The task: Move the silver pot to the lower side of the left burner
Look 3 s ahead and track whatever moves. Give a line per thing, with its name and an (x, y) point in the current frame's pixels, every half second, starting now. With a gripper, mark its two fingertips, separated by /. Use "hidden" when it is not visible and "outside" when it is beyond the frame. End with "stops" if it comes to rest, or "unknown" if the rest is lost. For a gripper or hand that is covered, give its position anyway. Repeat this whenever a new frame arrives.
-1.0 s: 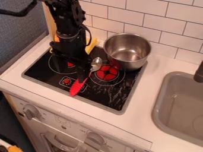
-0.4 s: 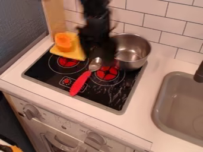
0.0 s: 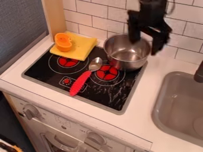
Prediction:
silver pot: (127, 52) (127, 52) (125, 53) (114, 55) (83, 58) (53, 61) (22, 63)
black robot gripper: (133, 43)/(153, 55) (136, 61)/(151, 73) (138, 68)/(143, 71) (129, 65)/(133, 69) (99, 68)/(103, 71) (68, 70)/(73, 73) (38, 72)/(43, 75)

